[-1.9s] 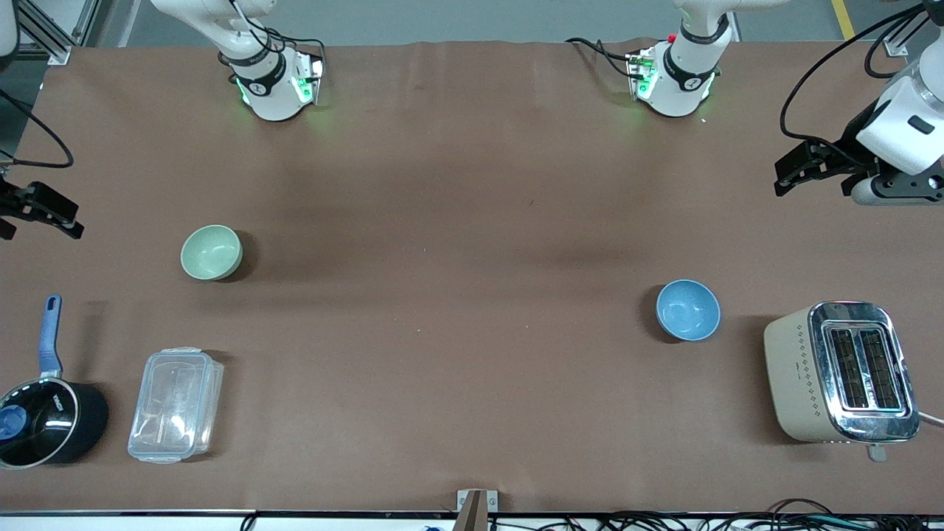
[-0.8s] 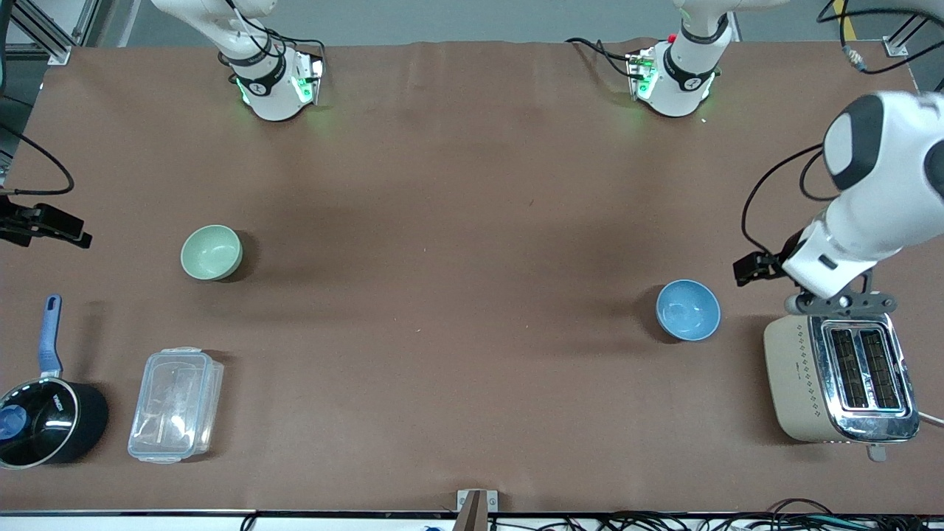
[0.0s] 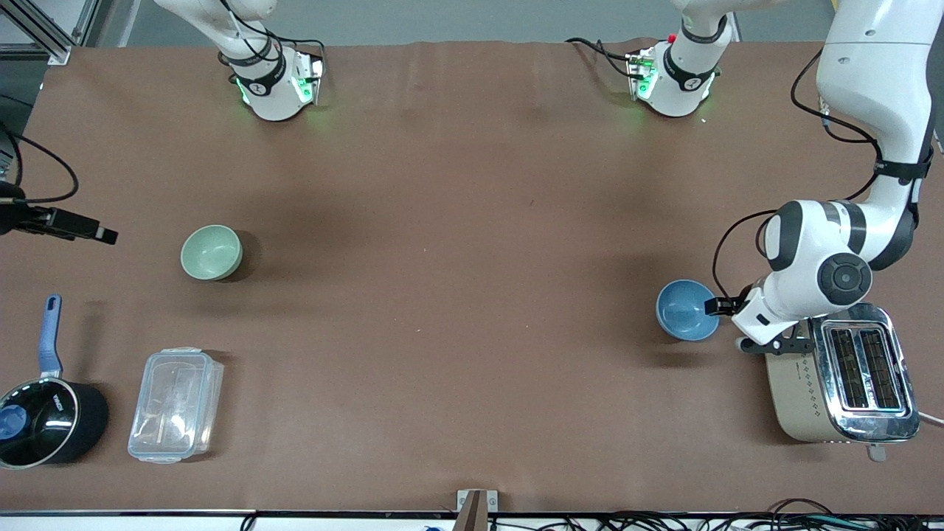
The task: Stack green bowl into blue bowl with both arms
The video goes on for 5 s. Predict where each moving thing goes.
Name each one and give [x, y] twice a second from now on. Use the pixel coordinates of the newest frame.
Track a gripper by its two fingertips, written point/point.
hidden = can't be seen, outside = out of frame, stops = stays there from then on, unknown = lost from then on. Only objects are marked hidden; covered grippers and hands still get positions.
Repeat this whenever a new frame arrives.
green bowl: [211, 252] [211, 252] [211, 252] [212, 251] [213, 249] [215, 247] [221, 240] stops
blue bowl: [687, 310] [680, 313] [645, 319] [583, 316] [522, 297] [460, 279] [451, 276] stops
robot's left gripper: [711, 312]/[748, 312] [702, 310]/[715, 310] [685, 323]/[687, 323] [583, 306]/[585, 305] [510, 282]/[512, 282] [473, 267]/[477, 267] [487, 299]/[518, 290] [521, 317]/[561, 302] [598, 334]/[644, 318] [687, 291]/[745, 283] [758, 229]/[822, 232]
robot's right gripper: [78, 235]/[115, 239] [105, 226]/[137, 232] [107, 236]/[138, 242] [135, 270]/[170, 277] [145, 281]/[180, 288] [161, 267]/[194, 271] [173, 252]/[205, 254] [174, 238]/[205, 238] [183, 232]/[211, 232] [193, 234]/[215, 234] [201, 233]/[203, 233]

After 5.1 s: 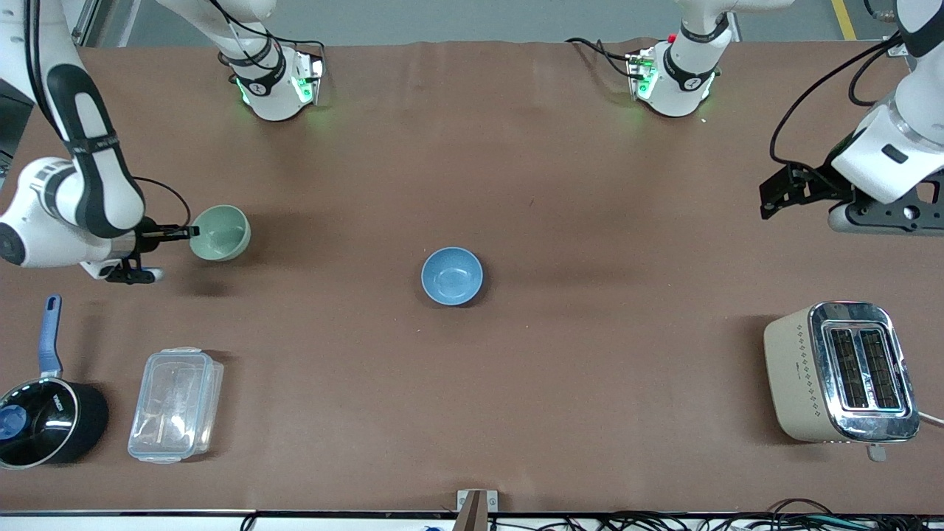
green bowl: [220, 233] [229, 239] [313, 263] [370, 274] [426, 284] [443, 281] [452, 275] stops
robot's left gripper: [765, 214]/[828, 218] [755, 199]/[816, 203] [760, 201]/[821, 204] [769, 206]/[829, 208] [783, 210]/[843, 210] [780, 216]/[840, 216] [780, 218]/[840, 218] [782, 218]/[842, 218] [784, 218]/[844, 218] stops
robot's right gripper: [195, 230]/[197, 230] [195, 229]/[197, 229] [285, 251]/[287, 252] [359, 274]/[361, 275] [407, 273]/[409, 273] [417, 273]/[418, 273] [426, 264]/[427, 265] [426, 264]/[427, 264] [409, 267]/[433, 275] [327, 265]/[367, 278] [239, 232]/[283, 248]

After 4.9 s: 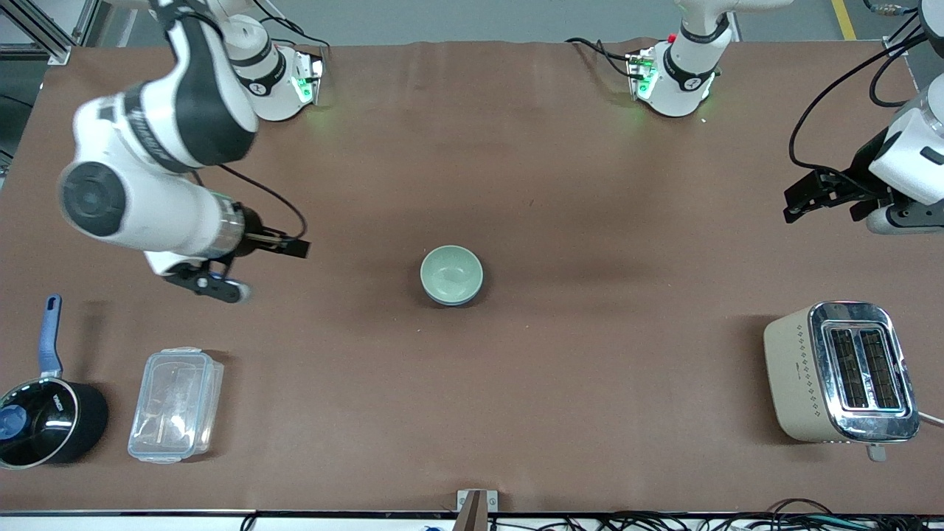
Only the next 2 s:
robot's right gripper: [261, 234]/[307, 248] [176, 230]/[219, 245] [94, 208]/[137, 223] [32, 186]/[78, 201] outside/[44, 200]

